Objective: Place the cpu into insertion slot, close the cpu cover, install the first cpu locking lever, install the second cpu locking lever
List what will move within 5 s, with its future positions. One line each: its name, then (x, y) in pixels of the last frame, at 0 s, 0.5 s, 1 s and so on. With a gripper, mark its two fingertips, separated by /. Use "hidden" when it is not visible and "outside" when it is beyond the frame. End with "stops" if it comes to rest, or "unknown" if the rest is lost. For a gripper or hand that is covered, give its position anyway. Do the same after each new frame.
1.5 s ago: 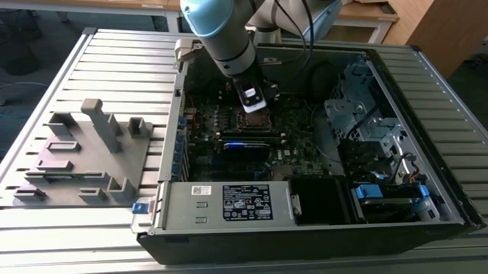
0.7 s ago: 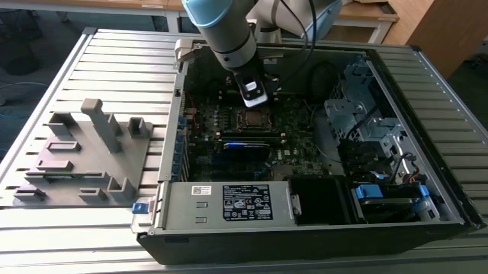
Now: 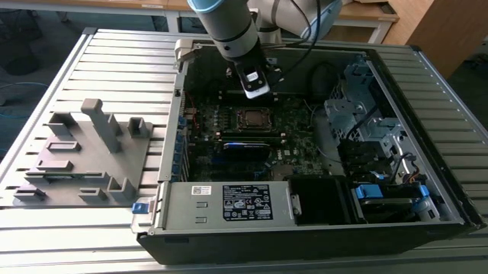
gripper: (263, 94)/(263, 94) (263, 92)/(263, 92) (263, 92)/(263, 92) (263, 92)/(263, 92) (263, 92)/(263, 92) (261, 93)/(261, 93) (256, 95)/(256, 95) (252, 96)/(251, 96) (250, 96)/(250, 96) (250, 97)/(250, 97) (250, 102)/(250, 102)

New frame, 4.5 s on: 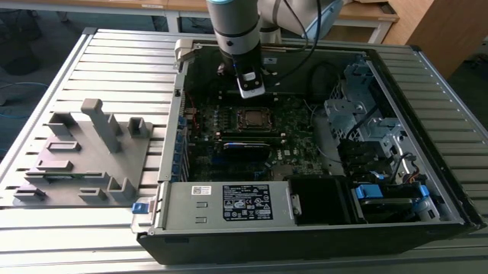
gripper: (250, 97)/(250, 97) (250, 102)/(250, 102) (251, 107)/(250, 107) (251, 107)/(251, 107) (246, 108)/(246, 108) (244, 108)/(244, 108) (244, 108)/(244, 108) (245, 105)/(245, 105) (246, 104)/(246, 104) (251, 104)/(251, 104) (257, 104)/(257, 104)

